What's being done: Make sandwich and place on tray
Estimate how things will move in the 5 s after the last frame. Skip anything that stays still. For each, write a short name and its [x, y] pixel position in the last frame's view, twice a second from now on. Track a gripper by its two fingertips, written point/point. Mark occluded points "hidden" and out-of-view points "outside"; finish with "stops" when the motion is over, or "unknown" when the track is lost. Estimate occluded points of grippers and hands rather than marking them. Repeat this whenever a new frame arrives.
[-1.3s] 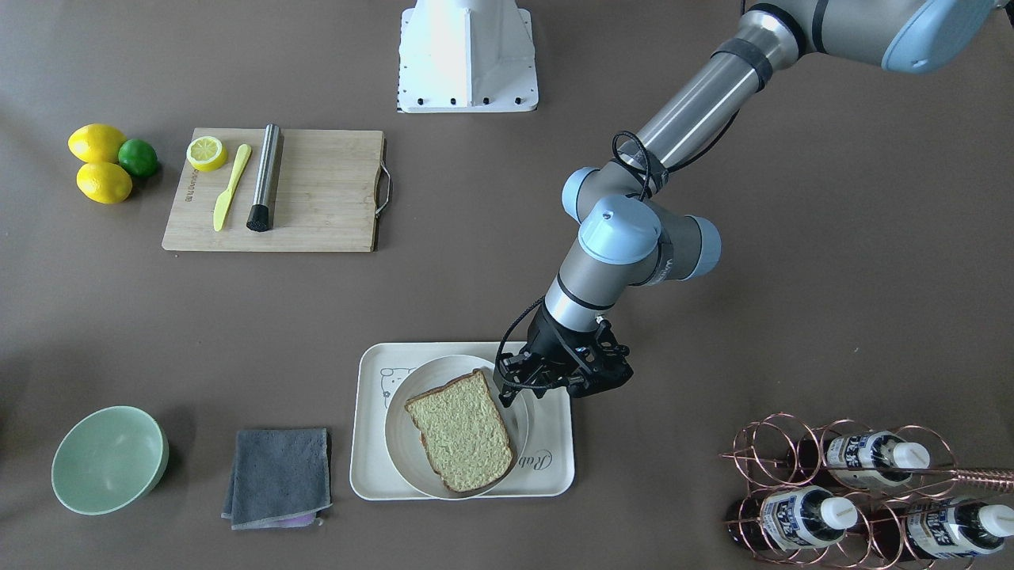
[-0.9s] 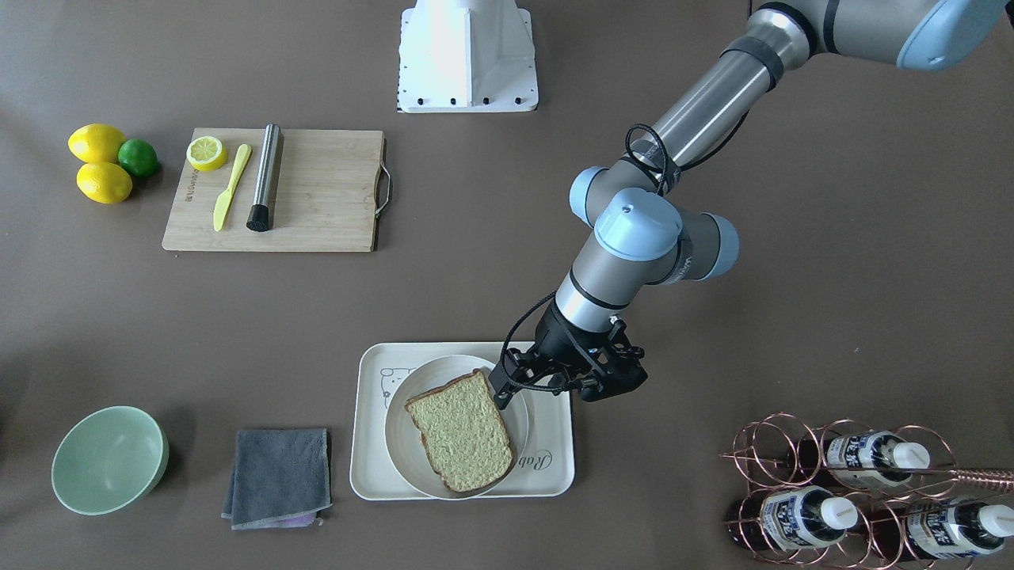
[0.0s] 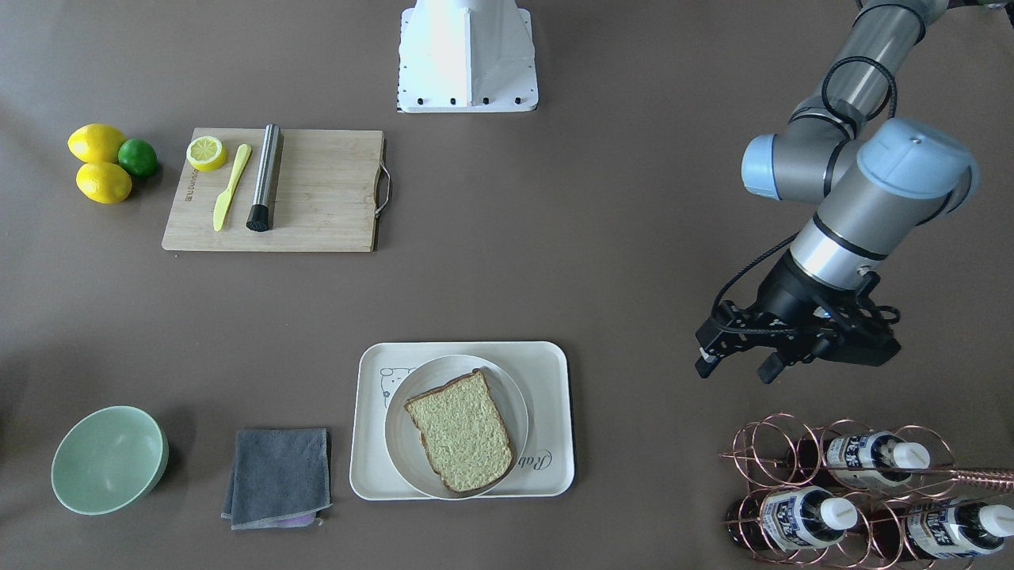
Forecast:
robot's left gripper: [755, 382]/[696, 377] [944, 349]/[875, 339] outside/[984, 293] outside/[996, 265] outside outside outside outside outside stops

